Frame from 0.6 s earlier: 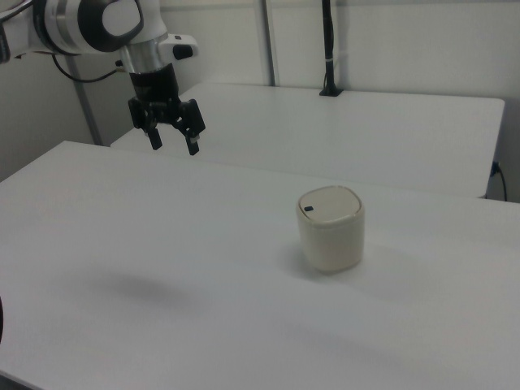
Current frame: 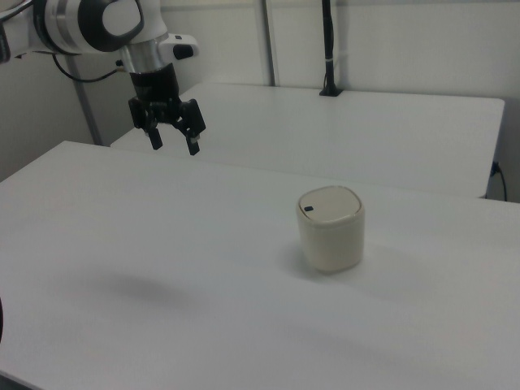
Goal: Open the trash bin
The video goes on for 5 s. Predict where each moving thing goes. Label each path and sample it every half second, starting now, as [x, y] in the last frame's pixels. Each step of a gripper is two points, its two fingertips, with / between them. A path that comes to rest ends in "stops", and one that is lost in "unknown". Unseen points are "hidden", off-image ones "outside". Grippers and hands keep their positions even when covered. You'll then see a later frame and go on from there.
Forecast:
gripper: [195, 154]/[161, 149] [187, 158]/[171, 156] [181, 158]/[180, 158] [226, 165]/[225, 165] [282, 173]/[282, 173] [307, 190]/[307, 189] [314, 203]/[314, 203] [315, 208]/[315, 208] [293, 166]/[293, 166] [227, 151]/[224, 150] [206, 152]/[191, 151]

